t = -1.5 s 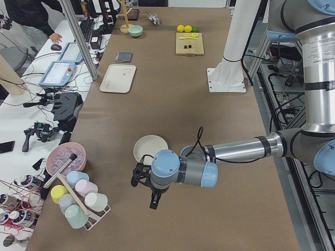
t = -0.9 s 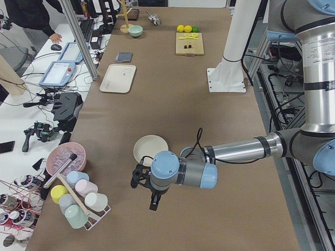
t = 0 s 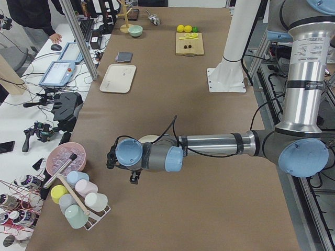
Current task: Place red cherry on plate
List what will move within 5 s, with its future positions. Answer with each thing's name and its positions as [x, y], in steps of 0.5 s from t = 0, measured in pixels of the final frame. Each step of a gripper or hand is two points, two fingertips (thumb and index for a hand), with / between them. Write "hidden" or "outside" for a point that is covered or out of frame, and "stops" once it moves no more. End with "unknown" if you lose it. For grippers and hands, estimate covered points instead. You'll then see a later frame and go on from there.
round cream plate: [151, 149] [151, 149] [151, 149] [151, 149] [151, 149] [154, 147] [155, 144] [149, 130] [145, 106] [145, 69] [155, 71]
robot's left gripper: [137, 177]/[142, 158] [136, 169]/[140, 152] [139, 171]/[144, 154] [142, 171]/[146, 155] [147, 168]/[151, 154] [148, 167]/[152, 156] [151, 165]/[152, 164] [150, 157]/[150, 156] [136, 123]/[136, 122] [141, 86]/[141, 86] [160, 81]/[160, 80]

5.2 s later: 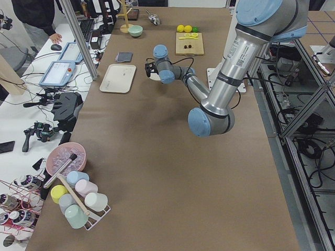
round cream plate: [160, 73] [159, 77] stops
robot's left gripper: [162, 83]/[162, 82] [162, 86]/[162, 86] [161, 88]/[161, 88] [160, 91]/[160, 87] [154, 101]/[154, 89] [144, 131]/[145, 116] [140, 135]/[143, 118] [139, 134]/[141, 117] [134, 146]/[138, 129] stops
robot's right gripper: outside outside outside outside outside outside [161, 4]/[161, 1] [171, 17]/[171, 13] [181, 30]/[181, 25] [185, 36]/[184, 31] [186, 41]/[186, 35]

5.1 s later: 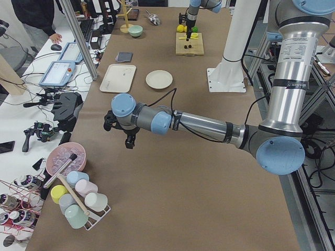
pair of dark red cherries: [187, 47] [187, 47] [187, 47] [187, 47] [187, 47] [187, 46] [186, 39] [179, 34] [168, 29] [160, 30] [160, 50]
robot's left gripper: [133, 145]/[137, 129] [133, 145]/[137, 128] [133, 145]/[137, 129] [133, 145]/[137, 129] [132, 145]/[137, 128] [132, 144]/[137, 127] [132, 143]/[137, 126] [132, 143]/[137, 127] [131, 142]/[136, 125] [129, 140]/[133, 123] [125, 137]/[129, 120]
robot's right gripper: [187, 42]/[186, 36] [187, 45]/[187, 40] [187, 46]/[187, 43] [188, 47]/[188, 44] [188, 48]/[188, 45] [188, 47]/[188, 46] [187, 44]/[187, 44] [179, 25]/[179, 25] [167, 16]/[167, 16] [160, 28]/[160, 28] [160, 50]/[161, 50]

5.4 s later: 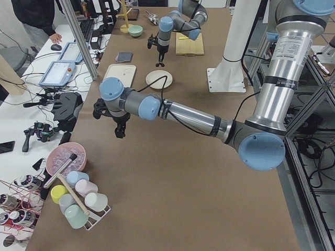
pair of dark red cherries: [160, 65] [158, 71] [158, 76] [160, 79] [161, 81] stops
human hand: [62, 37]/[61, 42] [62, 37]/[61, 42] [62, 37]/[61, 42] [62, 37]/[61, 42] [62, 37]/[61, 42] [62, 37]/[61, 42] [62, 37]/[61, 42] [62, 37]/[61, 42] [62, 37]/[61, 42] [61, 30]/[62, 34] [60, 21]/[62, 24]
robot's left gripper: [123, 136]/[128, 119] [124, 137]/[128, 120] [123, 137]/[128, 121] [124, 139]/[129, 122] [126, 140]/[130, 123] [127, 142]/[131, 125] [127, 141]/[131, 124] [127, 140]/[133, 124] [125, 152]/[132, 137] [120, 171]/[128, 154] [121, 175]/[129, 158]
robot's right gripper: [159, 63]/[159, 63] [156, 72]/[156, 71] [158, 75]/[158, 75] [159, 78]/[159, 76] [157, 76]/[160, 69] [156, 54]/[158, 47] [155, 26]/[155, 20] [160, 8]/[159, 3] [166, 0]/outside stops

